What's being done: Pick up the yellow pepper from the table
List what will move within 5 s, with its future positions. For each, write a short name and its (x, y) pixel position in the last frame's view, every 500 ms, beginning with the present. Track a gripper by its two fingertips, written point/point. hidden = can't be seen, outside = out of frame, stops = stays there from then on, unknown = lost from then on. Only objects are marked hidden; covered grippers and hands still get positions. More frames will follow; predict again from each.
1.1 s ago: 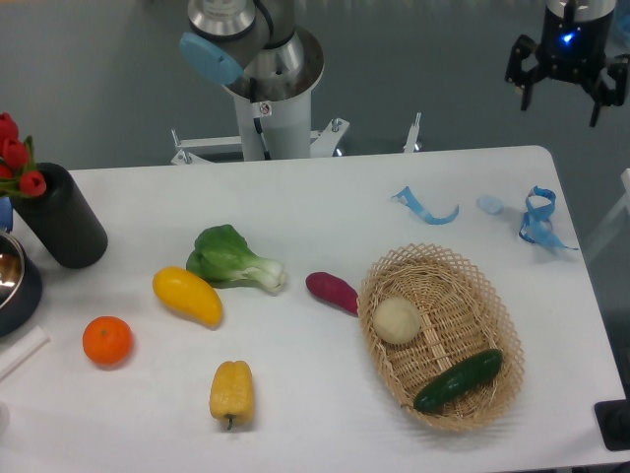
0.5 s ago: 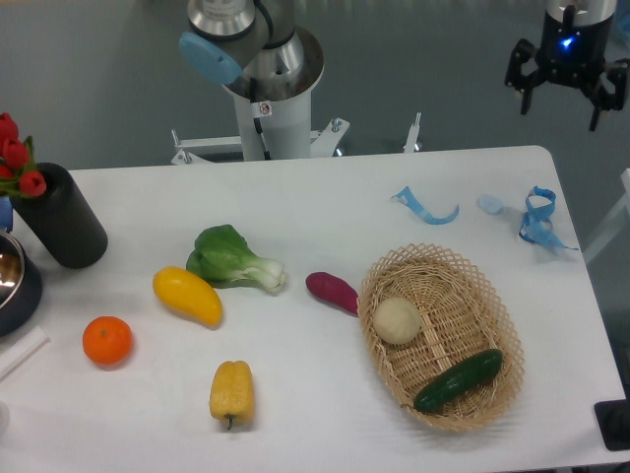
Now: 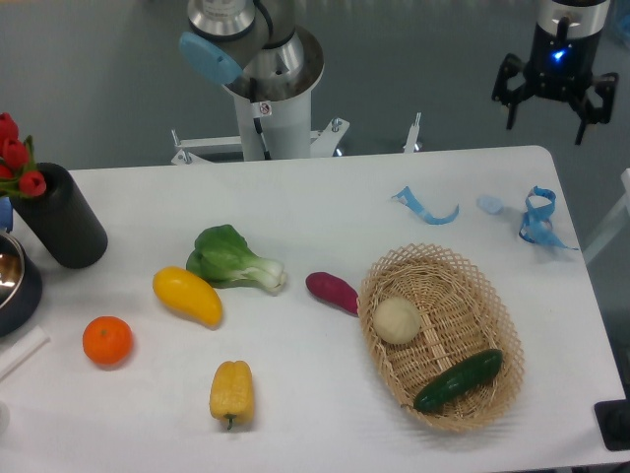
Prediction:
yellow bell pepper: (232, 393) (232, 393) (232, 393) (232, 393) (232, 393) (232, 393) (232, 393) (232, 393) (232, 393) (254, 388) (282, 382)
gripper: (574, 142)/(511, 127) (553, 166)/(488, 156) (516, 217)/(452, 211) (459, 265)/(396, 262) (387, 341)/(323, 339) (323, 370)/(261, 361) (285, 388)/(228, 376) (266, 394)/(211, 381) (257, 396)/(203, 383) (252, 397)/(211, 387) (247, 396)/(226, 391)

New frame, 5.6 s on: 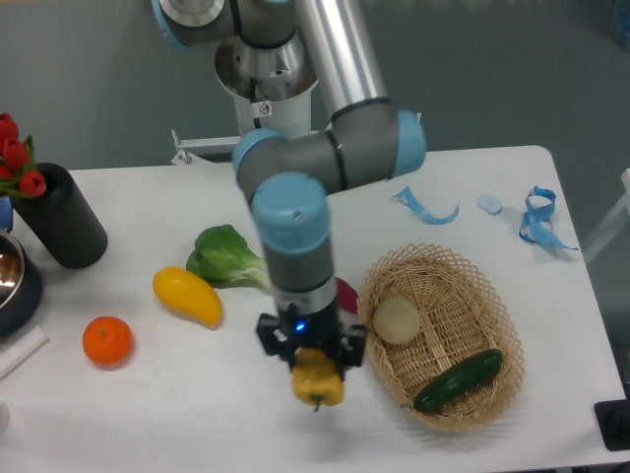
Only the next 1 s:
yellow bell pepper: (317, 373) (421, 293) (502, 232)
gripper: (331, 376)/(306, 373) (435, 295)/(409, 289) (525, 227)/(500, 221)

